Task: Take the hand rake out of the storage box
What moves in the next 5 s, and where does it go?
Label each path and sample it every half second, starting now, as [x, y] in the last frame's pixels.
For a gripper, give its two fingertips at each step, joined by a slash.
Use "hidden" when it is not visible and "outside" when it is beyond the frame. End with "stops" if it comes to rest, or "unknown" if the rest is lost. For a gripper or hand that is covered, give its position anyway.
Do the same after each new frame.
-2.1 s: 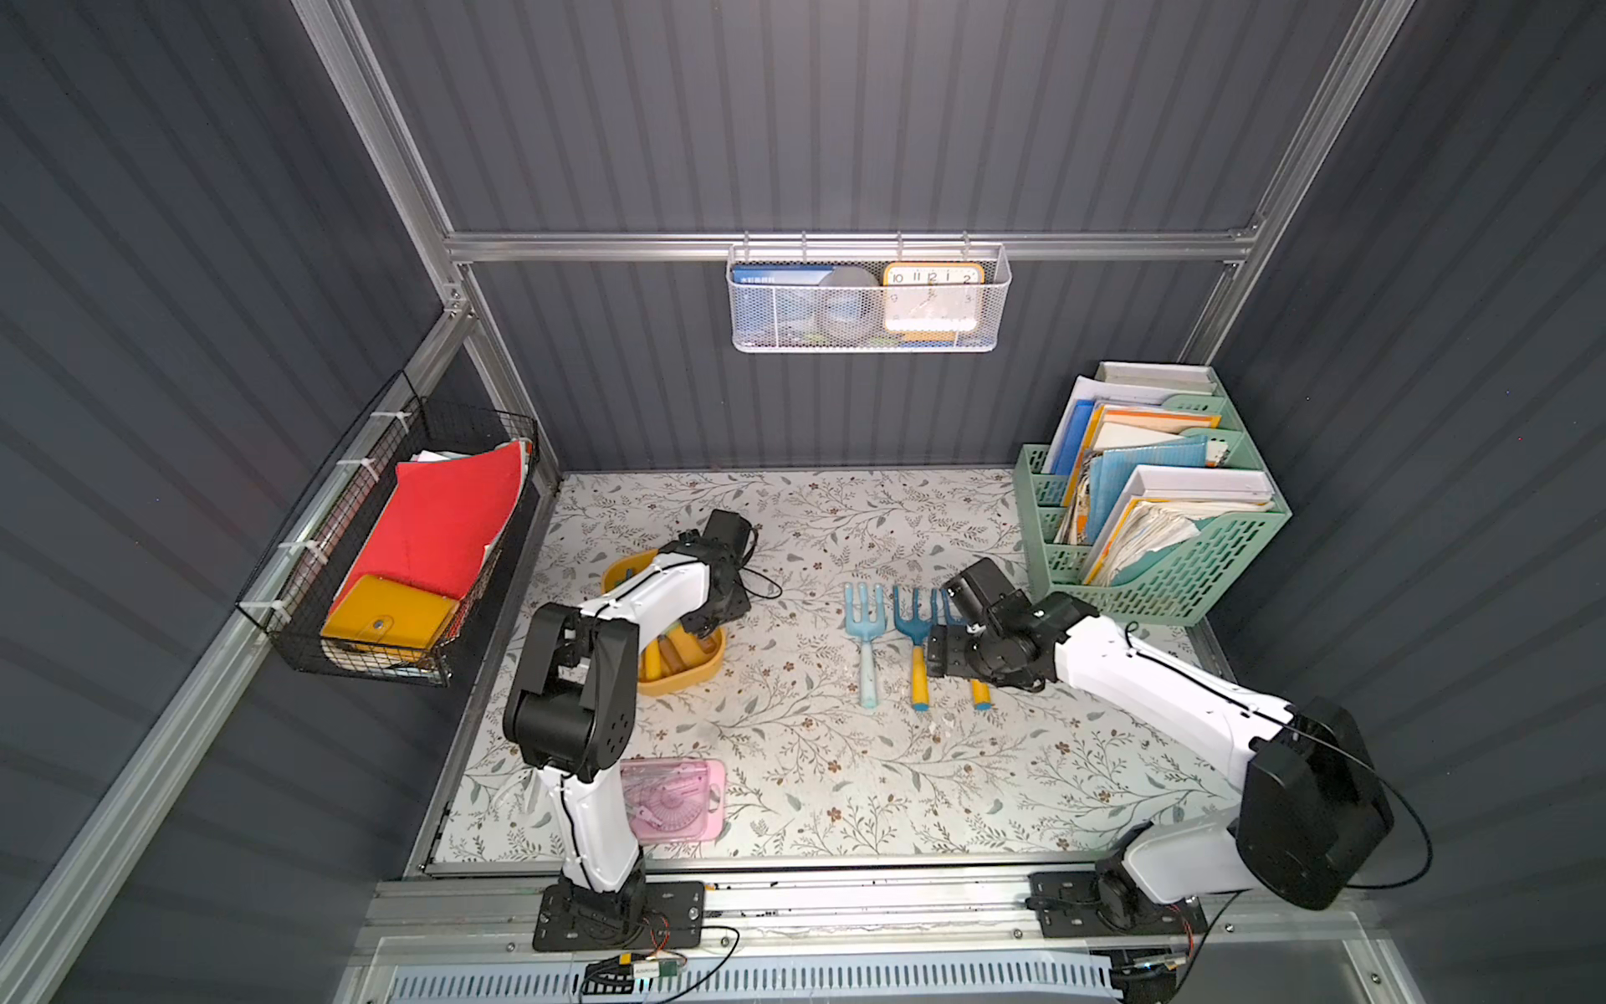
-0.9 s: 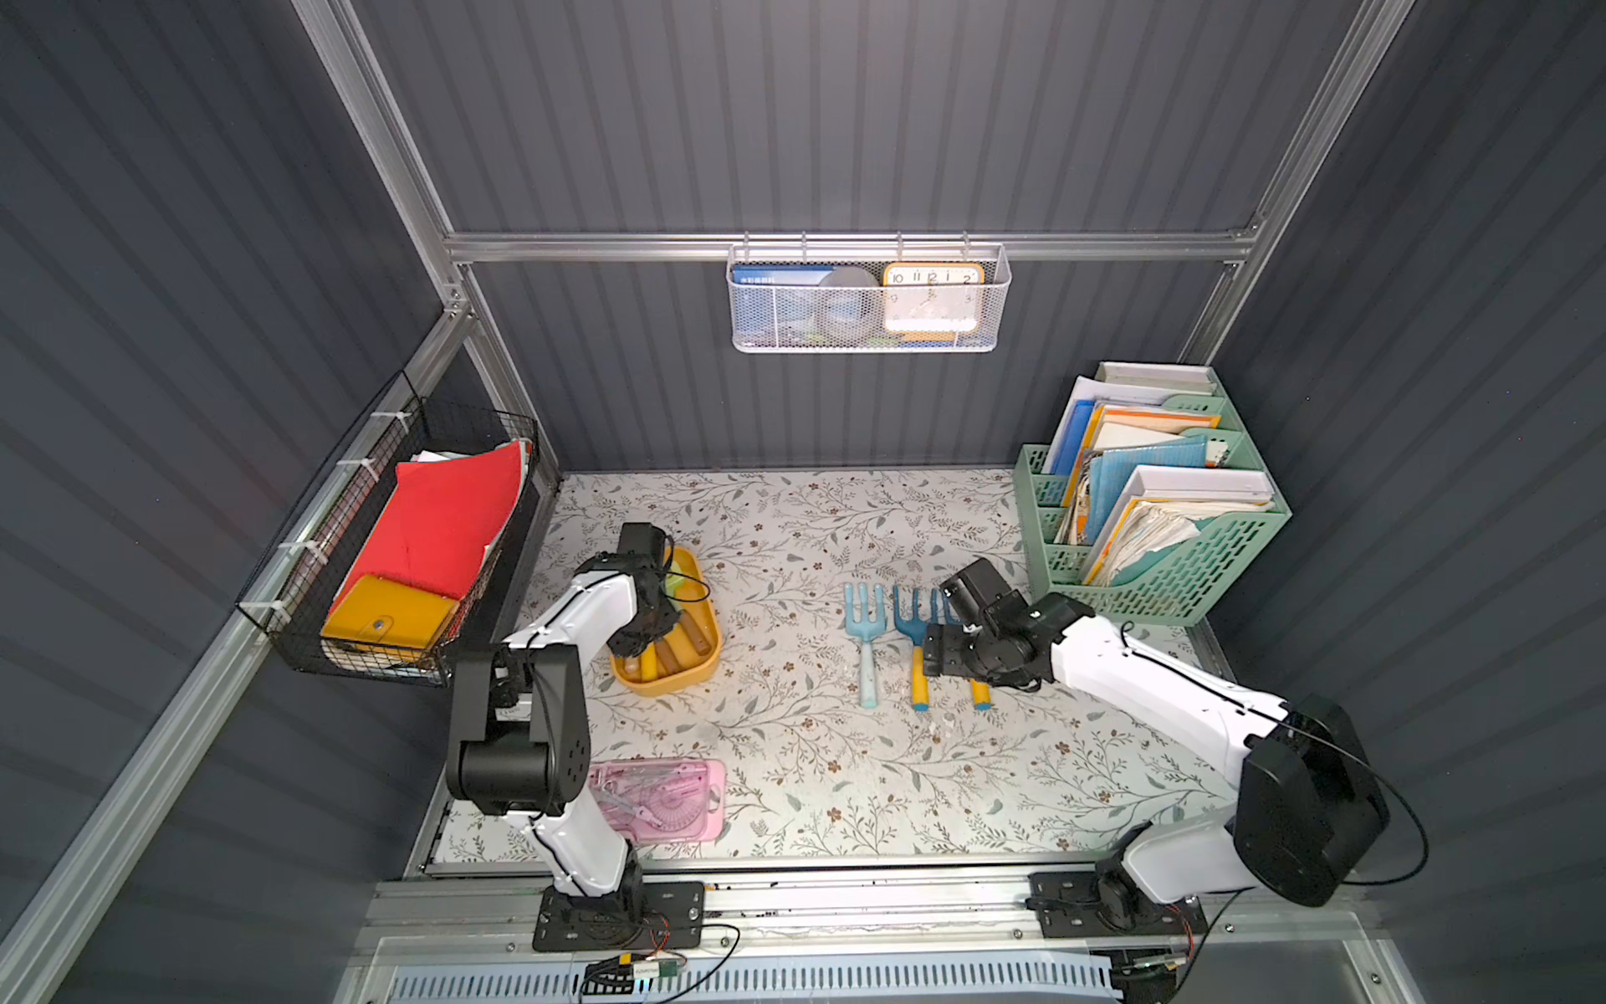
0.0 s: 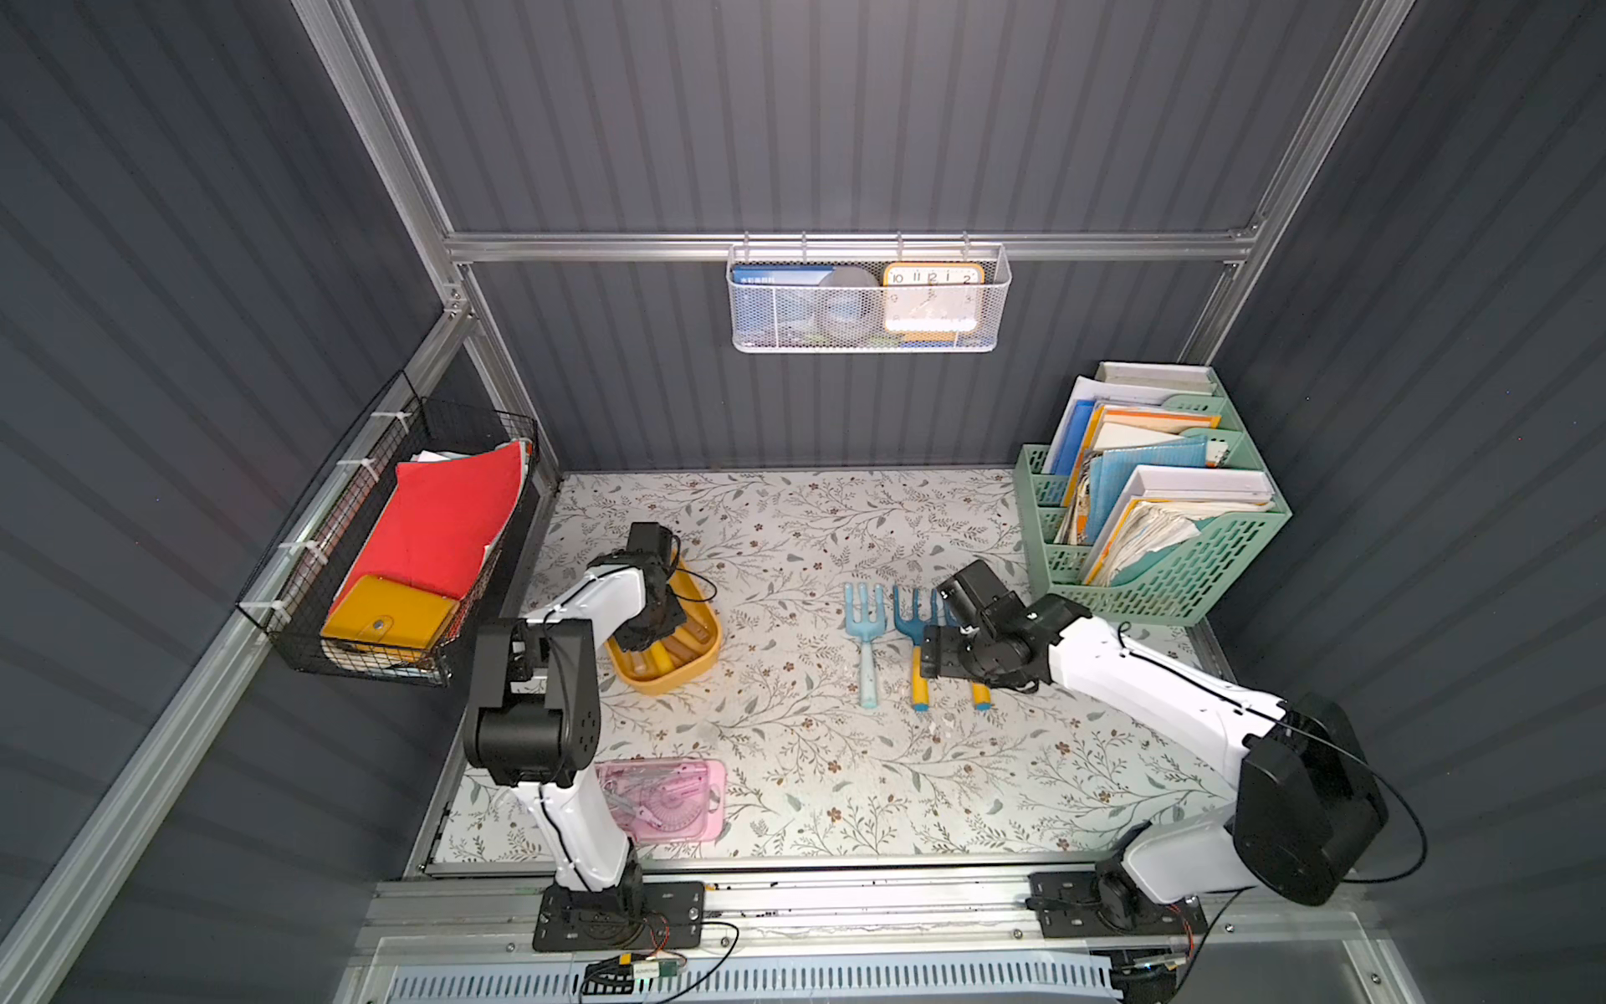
blue rake with yellow handle: [652, 620] [655, 604] [692, 555] [772, 589] [810, 639] stops
left gripper: [637, 643]/[655, 638] [644, 616]/[659, 611] [686, 566]/[701, 563] [762, 604]/[777, 604] [801, 652]/[815, 652] [810, 662]/[825, 662] [806, 669]/[821, 669] [808, 666]/[823, 666] [804, 665]/[830, 665] [801, 628]/[831, 628] [679, 589]/[709, 581]

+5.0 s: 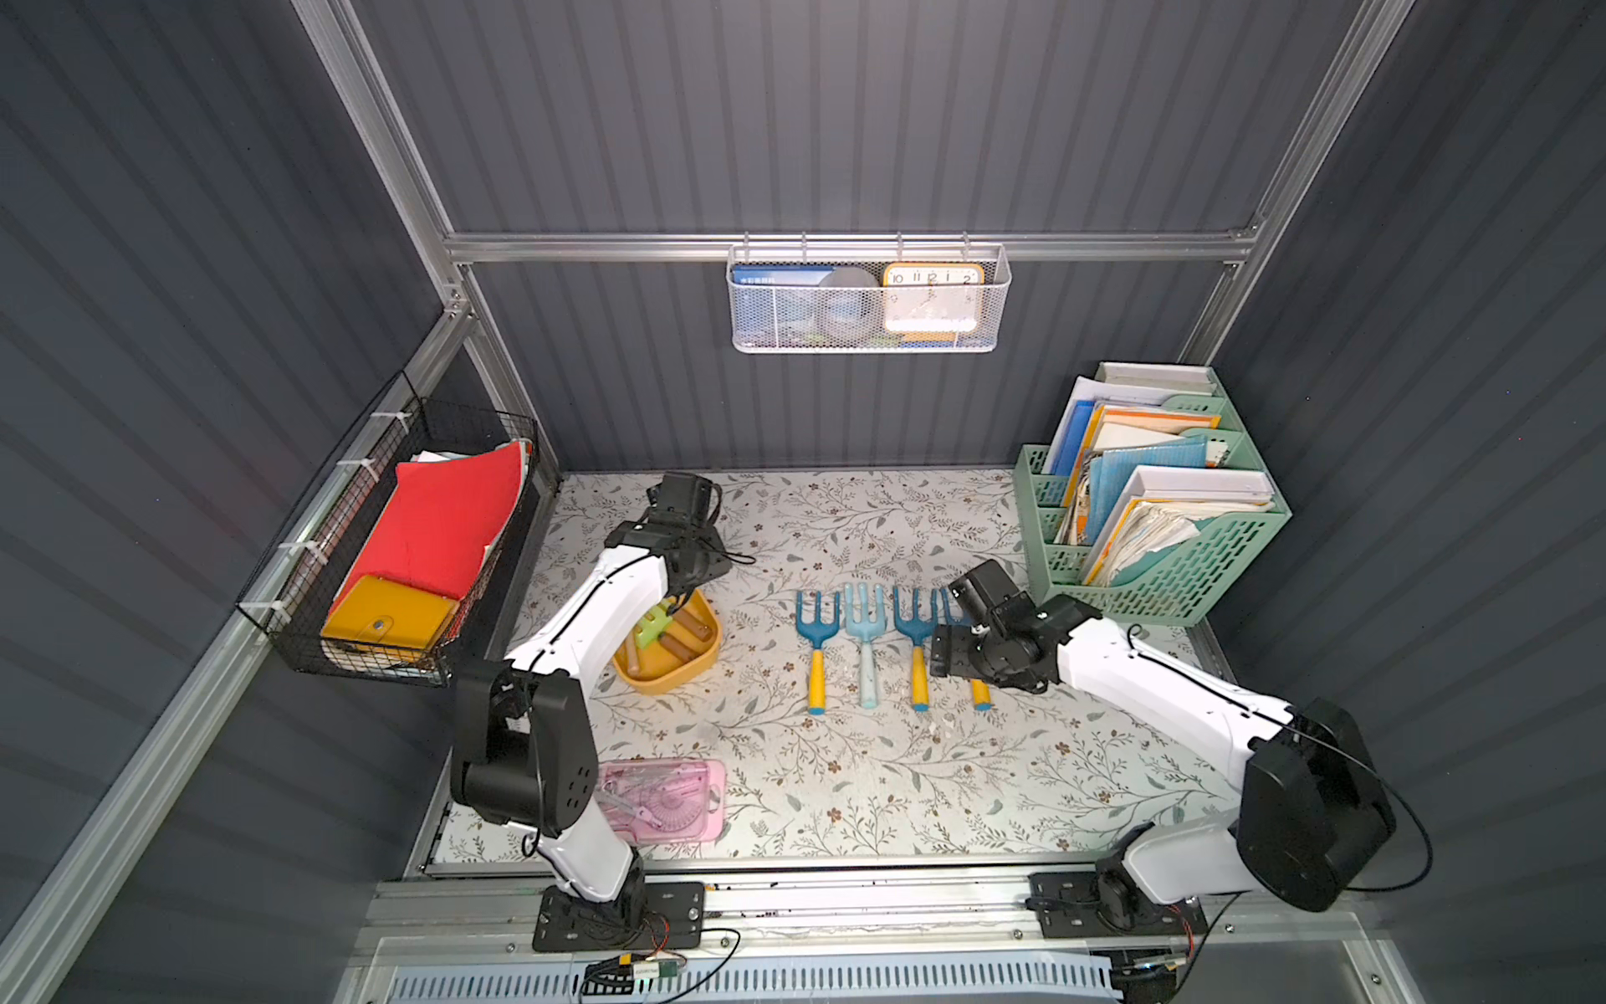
dark green rake with wooden handle: [630, 625] [630, 625] [630, 625] [630, 625] [628, 615] [622, 595] [673, 537] [745, 552] [774, 591] [768, 635] [766, 643]
left gripper: [683, 585]/[713, 577] [630, 640]/[657, 627] [612, 653]/[640, 640] [617, 653]/[640, 643] [621, 637]/[638, 629] [617, 617]/[632, 610] [670, 555]/[685, 550] [740, 572]/[755, 572] [767, 613]/[782, 613] [760, 655]/[775, 655] [758, 667]/[773, 667]

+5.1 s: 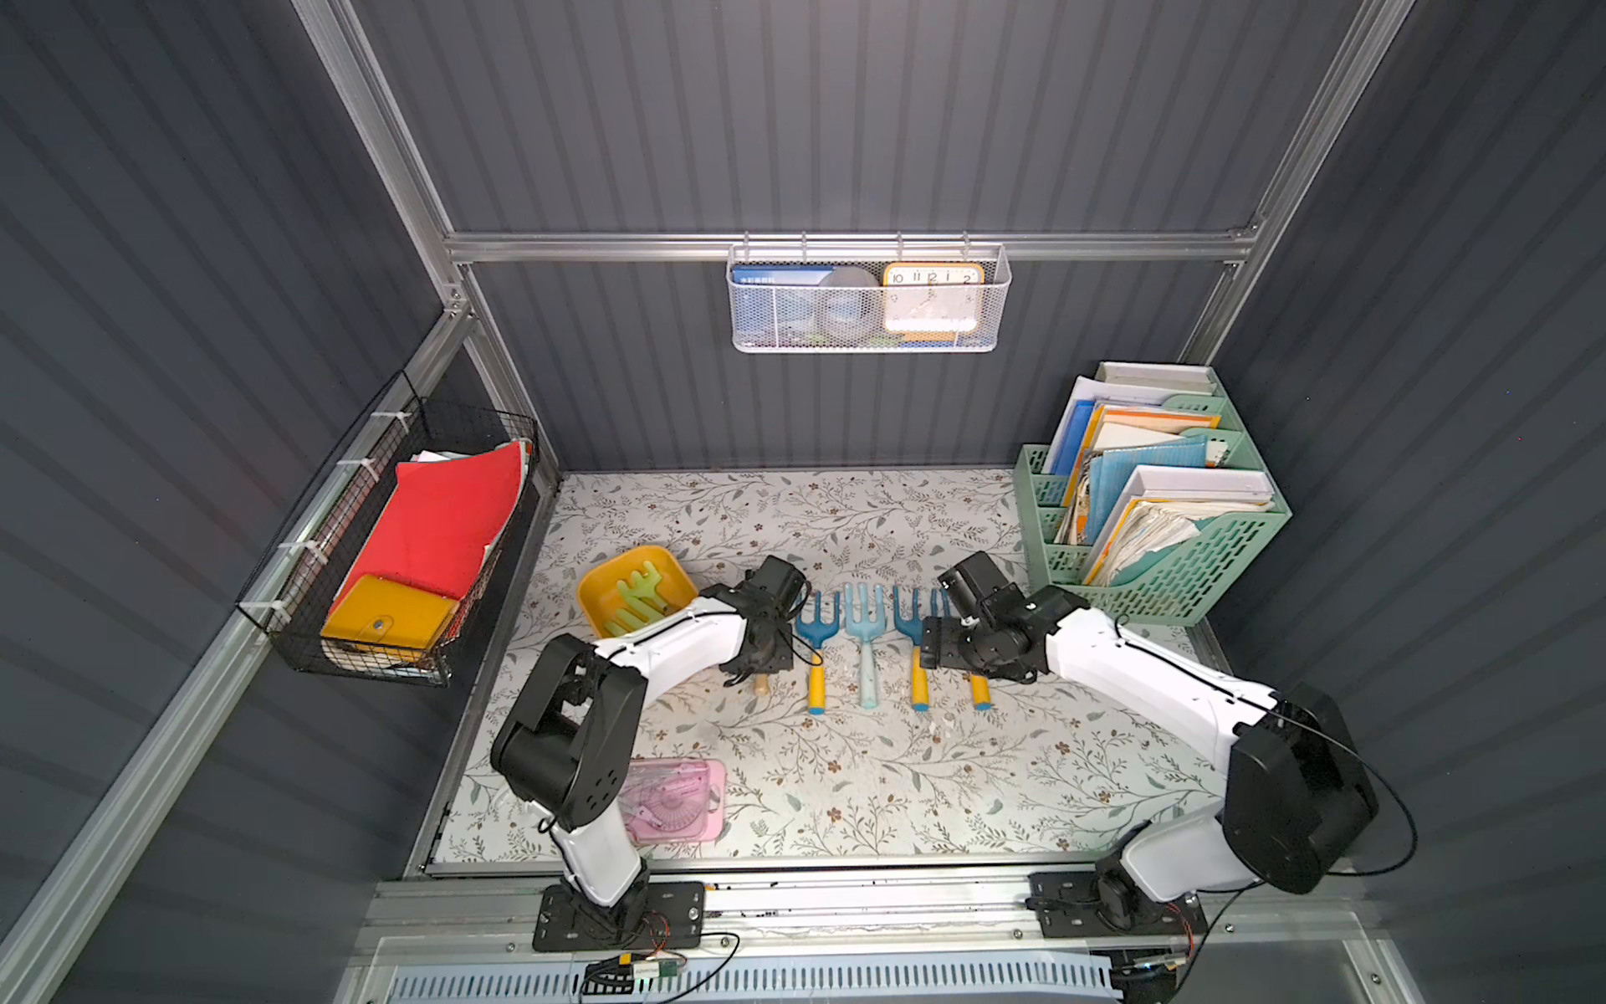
yellow storage box: [647, 620] [647, 620] [647, 620] [647, 620] [647, 620] [647, 620] [647, 620] [647, 619] [646, 608] [644, 593] [636, 572]
lime rake with brown handle: [665, 605] [665, 605] [665, 605] [665, 605] [665, 605] [665, 605] [665, 605] [664, 606] [659, 601] [655, 589] [653, 571]
lime rake with brown handle: [652, 620] [652, 620] [652, 620] [652, 620] [652, 620] [652, 620] [652, 620] [651, 620] [647, 612] [641, 599] [636, 581]
left gripper: [758, 670]/[773, 670] [758, 673]/[773, 673] [754, 675]/[779, 675] [756, 657]/[783, 657] [731, 616]/[759, 613] [685, 601]/[712, 593] [678, 617]/[705, 607] [681, 621]/[703, 612] [686, 616]/[700, 610] [686, 604]/[699, 602] [679, 588]/[692, 588]

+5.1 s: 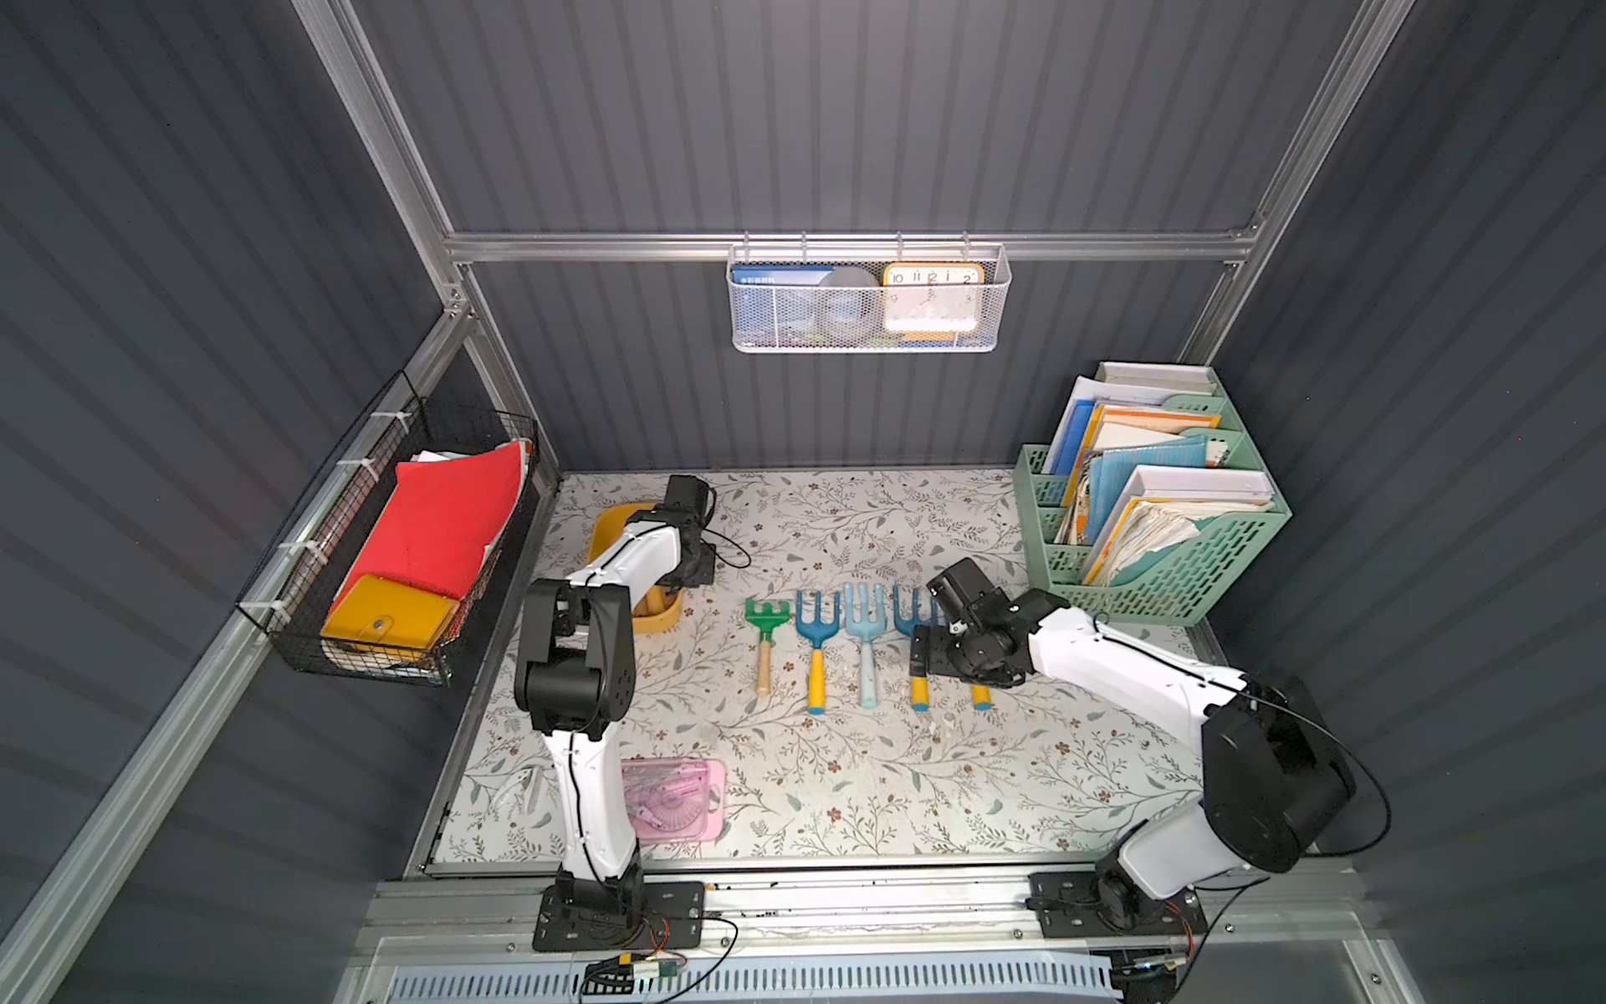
lime rake with brown handle: [652, 567] [652, 567] [652, 567] [652, 567] [652, 567] [658, 553] [678, 517] [701, 572] [725, 627] [723, 645] [719, 651]
left gripper: [678, 585]/[690, 585] [664, 573]/[691, 572] [633, 574]/[661, 568] [635, 592]/[662, 585] [640, 597]/[662, 590] [650, 584]/[665, 579] [670, 552]/[685, 550] [694, 607]/[709, 606] [718, 663]/[733, 663] [713, 678]/[728, 678] [711, 684]/[726, 684]

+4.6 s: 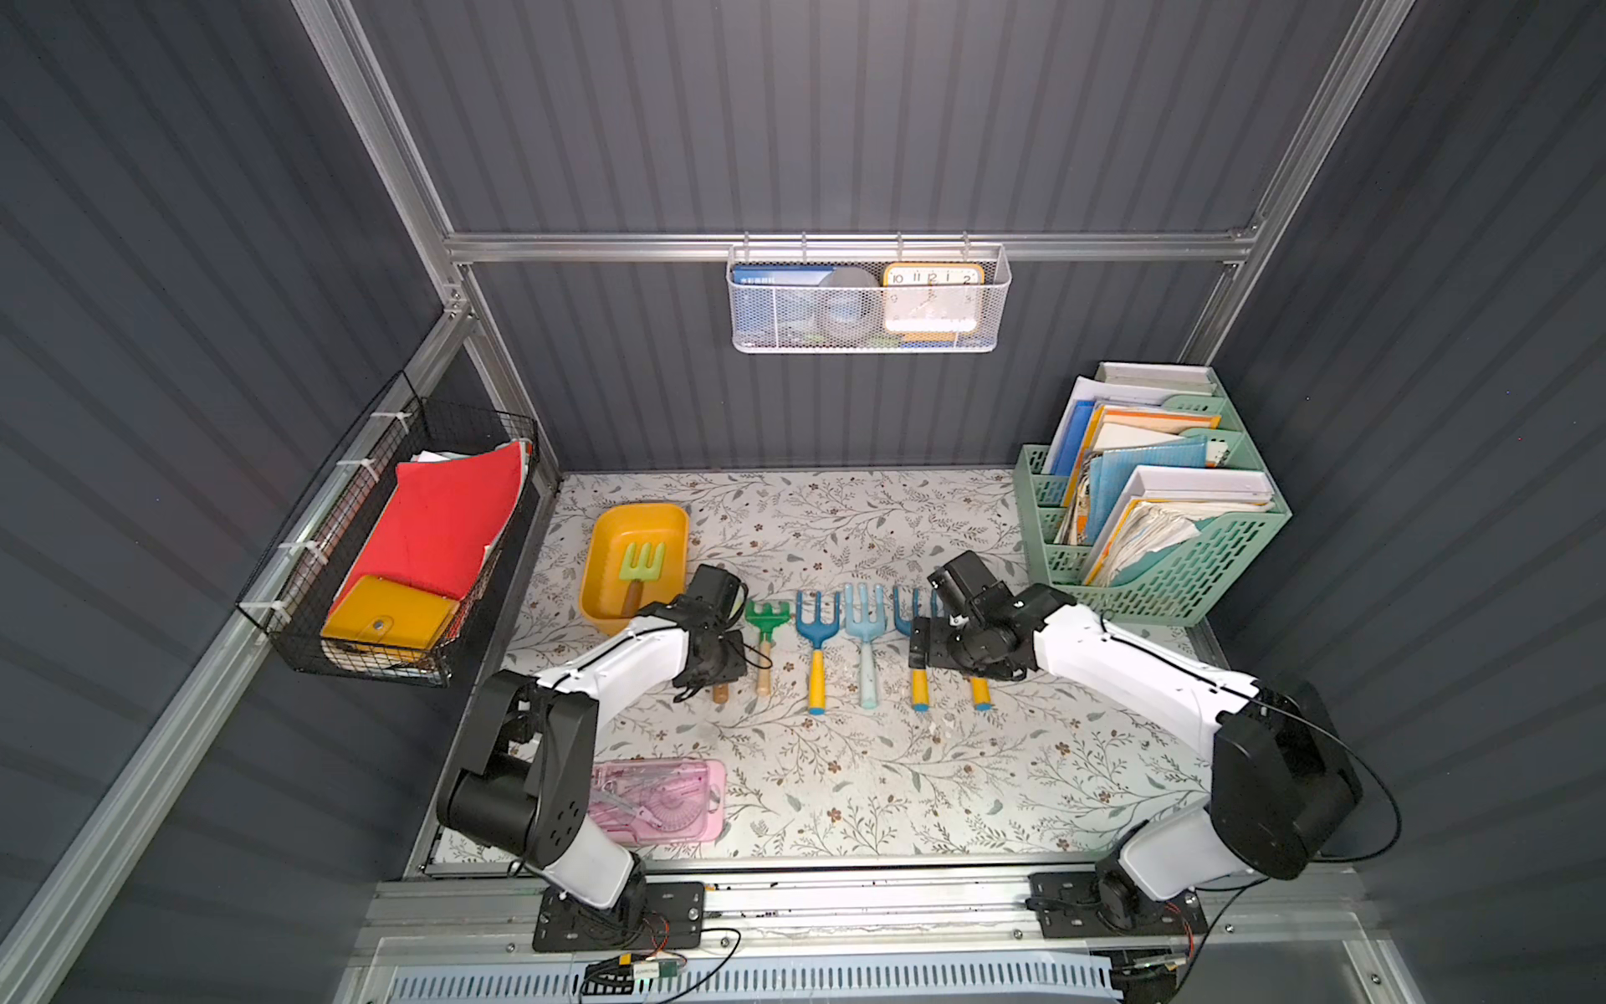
left gripper: [713, 680]/[728, 680] [711, 684]/[726, 684] [708, 685]/[729, 685] [704, 678]/[730, 678] [703, 675]/[727, 675] [705, 670]/[726, 670] [707, 666]/[729, 666] [701, 655]/[728, 654] [658, 603]/[688, 596] [623, 591]/[653, 579] [619, 602]/[647, 590]

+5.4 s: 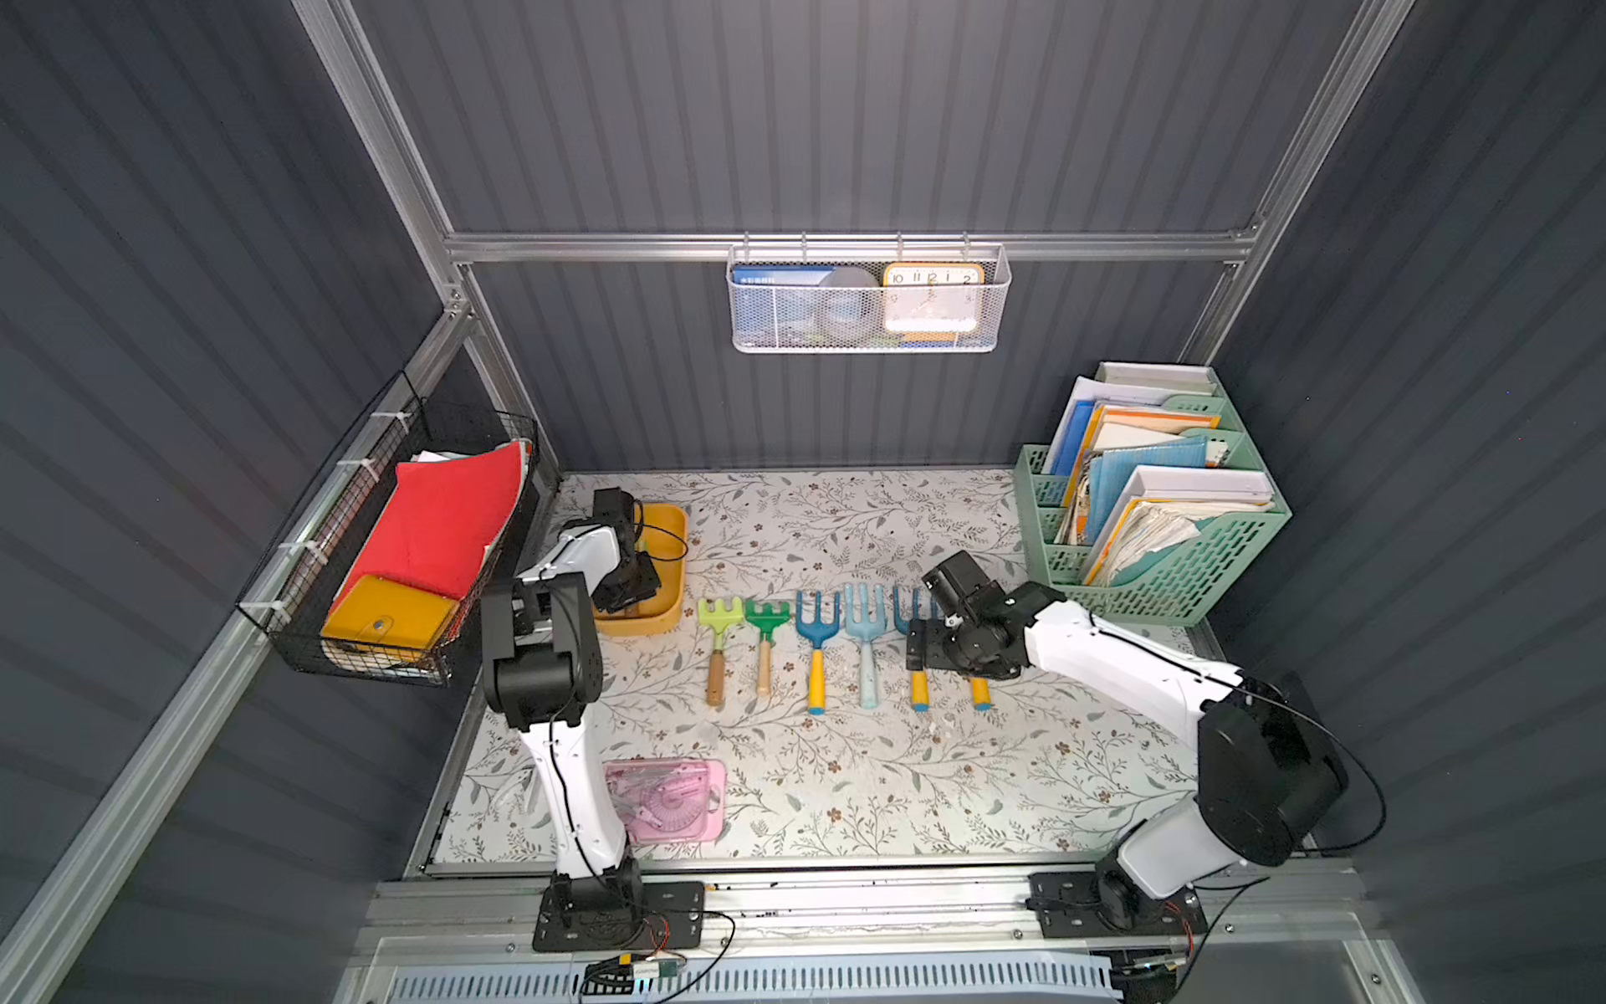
yellow storage box: [635, 567] [627, 565] [622, 565] [622, 565] [610, 567] [580, 572] stops
lime rake with brown handle: [635, 577] [627, 570] [655, 539] [707, 534] [700, 578] [667, 605] [667, 630] [678, 633] stops
left gripper: [622, 605]/[647, 595] [620, 597]/[635, 590] [646, 567]/[661, 564] [696, 561]/[711, 561] [688, 603]/[703, 602] [657, 630]/[673, 628] [655, 658]/[670, 655] [665, 660]/[680, 658] [665, 661]/[680, 659] stops

